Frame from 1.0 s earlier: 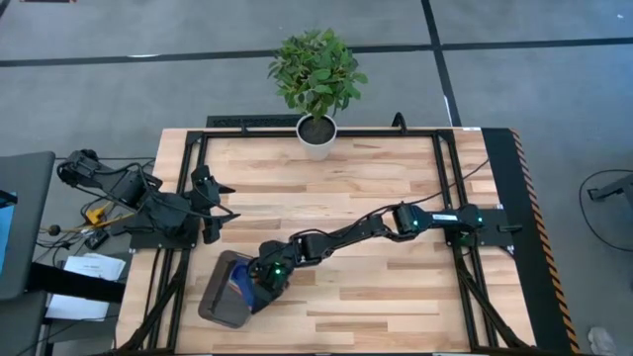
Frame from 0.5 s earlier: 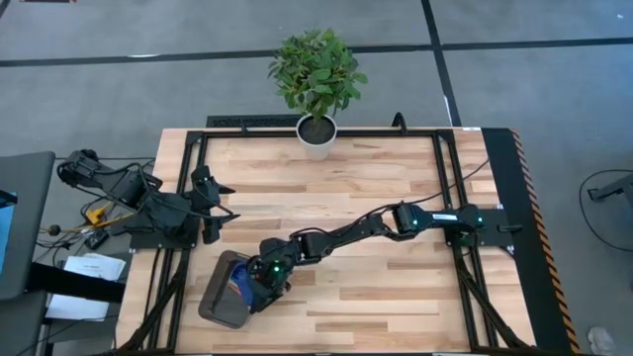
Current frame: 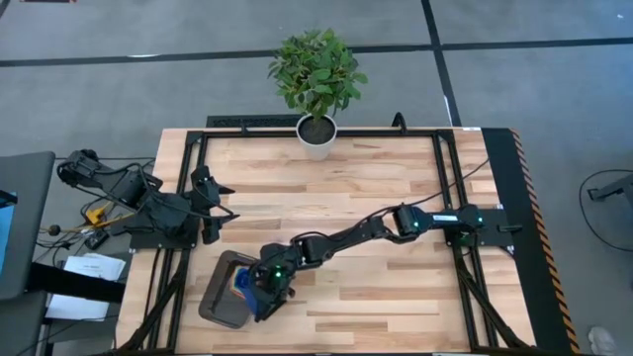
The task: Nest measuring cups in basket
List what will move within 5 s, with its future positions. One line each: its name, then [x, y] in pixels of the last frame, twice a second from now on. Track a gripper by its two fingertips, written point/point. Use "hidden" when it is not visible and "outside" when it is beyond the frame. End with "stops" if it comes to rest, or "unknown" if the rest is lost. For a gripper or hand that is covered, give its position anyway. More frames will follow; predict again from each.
robot's left gripper: [237, 191]/[241, 214] [235, 190]/[239, 211] [229, 180]/[235, 201] [236, 195]/[236, 203] [236, 192]/[236, 193] [245, 202]/[245, 202] [248, 207]/[248, 207] [253, 204]/[253, 204] [254, 211]/[254, 211] [254, 208]/[254, 208] [248, 208]/[248, 208]
robot's right gripper: [256, 322]/[264, 321] [256, 322]/[261, 320] [266, 267]/[269, 263] [305, 209]/[306, 207] [341, 172]/[342, 171] [369, 183]/[370, 181] [397, 193]/[397, 193] [408, 209]/[408, 209] [402, 215]/[402, 215] stops

